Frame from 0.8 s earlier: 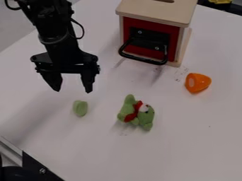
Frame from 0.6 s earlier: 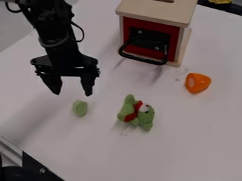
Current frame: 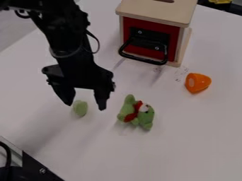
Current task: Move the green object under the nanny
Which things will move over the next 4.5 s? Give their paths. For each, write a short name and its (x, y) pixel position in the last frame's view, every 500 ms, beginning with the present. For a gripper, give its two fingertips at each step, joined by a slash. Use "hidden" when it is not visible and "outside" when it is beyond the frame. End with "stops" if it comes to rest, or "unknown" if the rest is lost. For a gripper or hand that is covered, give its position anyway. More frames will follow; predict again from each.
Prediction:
green teddy bear: (136, 113) (137, 113) (141, 111) (146, 109) (139, 100) (106, 68) (80, 47) (65, 38) (67, 45) (67, 47)
black robot gripper: (70, 105)/(102, 110) (94, 123)/(123, 130) (110, 125)/(129, 131) (126, 128)/(135, 131) (120, 122)/(126, 124) (88, 93)/(94, 94) (68, 70)/(74, 70) (57, 56)/(63, 56) (53, 59)/(64, 58) (43, 58)/(67, 53)

